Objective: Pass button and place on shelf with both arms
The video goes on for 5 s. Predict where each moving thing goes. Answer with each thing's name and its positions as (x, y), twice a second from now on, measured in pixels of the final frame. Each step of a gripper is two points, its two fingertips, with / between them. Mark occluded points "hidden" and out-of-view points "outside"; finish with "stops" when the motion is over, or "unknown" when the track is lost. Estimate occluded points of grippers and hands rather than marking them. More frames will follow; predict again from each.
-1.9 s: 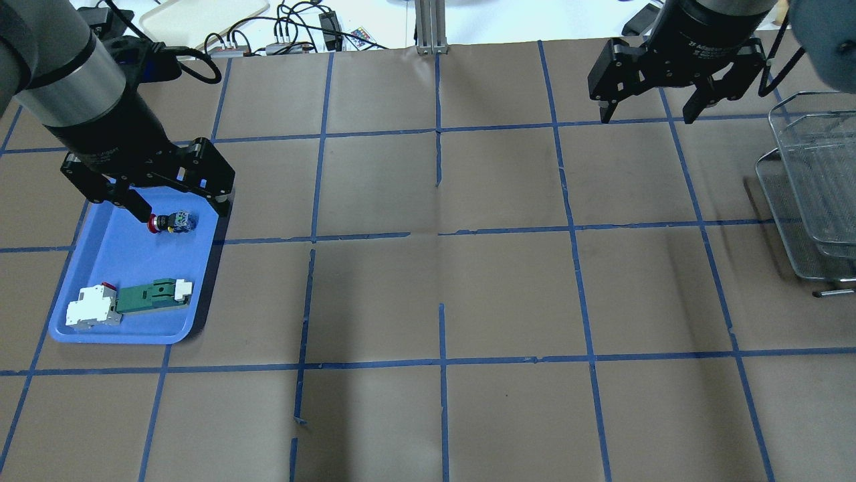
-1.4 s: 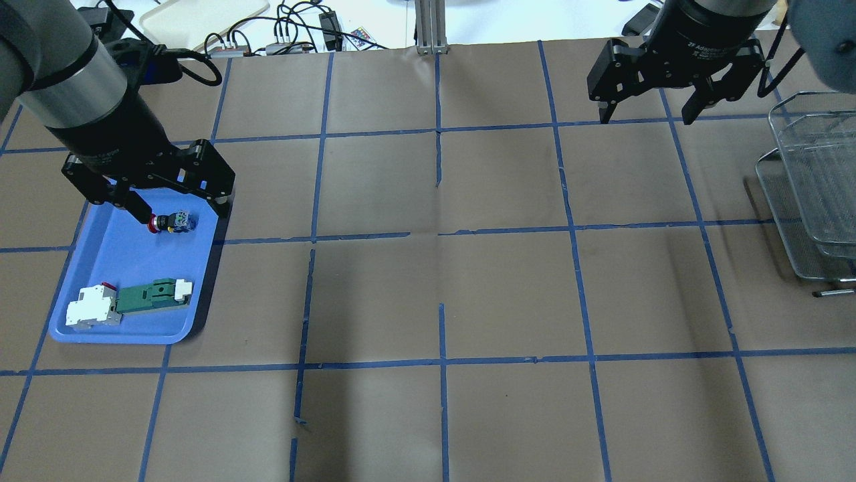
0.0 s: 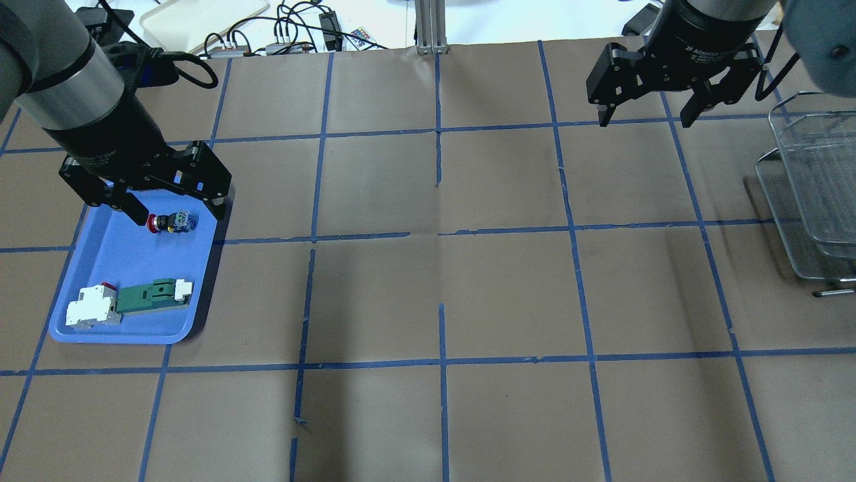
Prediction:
robot's left gripper: (149, 220)/(220, 214) (151, 222)/(222, 217) (148, 217)/(218, 210) (112, 188)/(178, 173) (59, 184)/(118, 159) (31, 186)/(81, 151) (65, 200)/(98, 158) (87, 209)/(108, 168) (124, 218)/(136, 176) (145, 233)/(155, 193) (150, 237)/(159, 198)
robot's right gripper: (606, 121)/(682, 121) (606, 120)/(682, 120) (606, 120)/(681, 120) (606, 119)/(681, 120) (605, 119)/(680, 120) (607, 120)/(683, 120) (608, 122)/(683, 121) (594, 126)/(666, 118) (579, 140)/(641, 112) (573, 154)/(609, 103) (545, 162)/(564, 104)

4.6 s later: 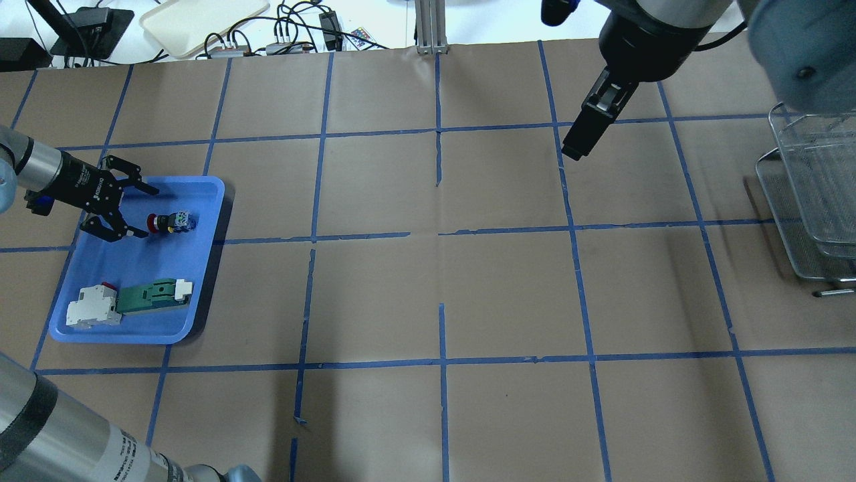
red-capped push button: (170, 222) (170, 222) (170, 222) (167, 220) (170, 200) (210, 174) (293, 162) (375, 149) (426, 147) (448, 146) (462, 139)
robot's left gripper: (146, 234)/(156, 194) (151, 237)/(160, 199) (157, 237)/(164, 208) (160, 232)/(164, 216) (148, 213)/(153, 196) (198, 181)/(201, 162) (295, 151)/(296, 132) (374, 155)/(374, 134) (412, 164)/(412, 141) (435, 164)/(434, 141) (446, 158)/(444, 135)
robot's right gripper: (571, 154)/(604, 102) (542, 163)/(560, 105) (528, 171)/(542, 112) (534, 170)/(534, 109) (522, 161)/(521, 100) (522, 164)/(516, 104) (517, 164)/(507, 105) (509, 164)/(498, 109) (507, 171)/(497, 116) (495, 177)/(489, 123) (485, 180)/(480, 126)

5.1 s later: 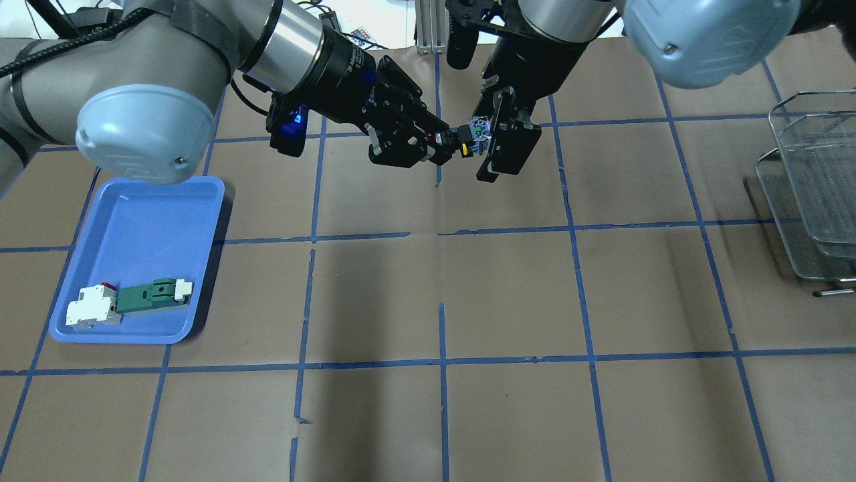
red-capped push button: (463, 138) (461, 136) (461, 134) (461, 135) (495, 129) (643, 116) (797, 126) hidden hidden (855, 162) (848, 166)
robot's left gripper: (447, 158)/(445, 134) (447, 156)/(445, 132) (447, 154)/(444, 129) (442, 158)/(434, 105) (360, 159)/(366, 98) (222, 189)/(266, 140) (168, 188)/(234, 162) (145, 213)/(217, 200) (139, 229)/(213, 223) (141, 236)/(214, 231) (142, 237)/(215, 233)
robot's right gripper: (485, 180)/(480, 125) (479, 166)/(476, 137) (477, 157)/(475, 132) (478, 156)/(475, 131) (511, 149)/(508, 124) (644, 126)/(637, 100) (837, 138)/(825, 112) outside outside outside outside

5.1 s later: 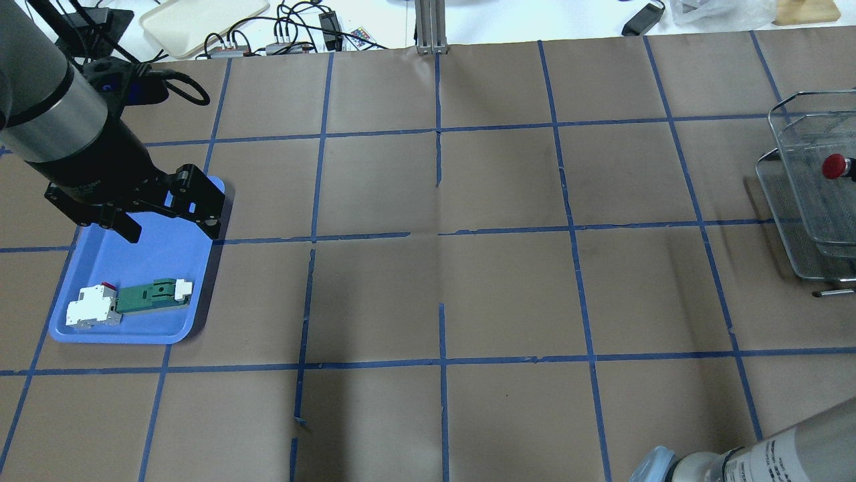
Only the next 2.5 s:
robot's right gripper: outside outside (679, 125)/(715, 90) (624, 132)/(692, 110) (634, 143)/(710, 135) (633, 132)/(711, 133)

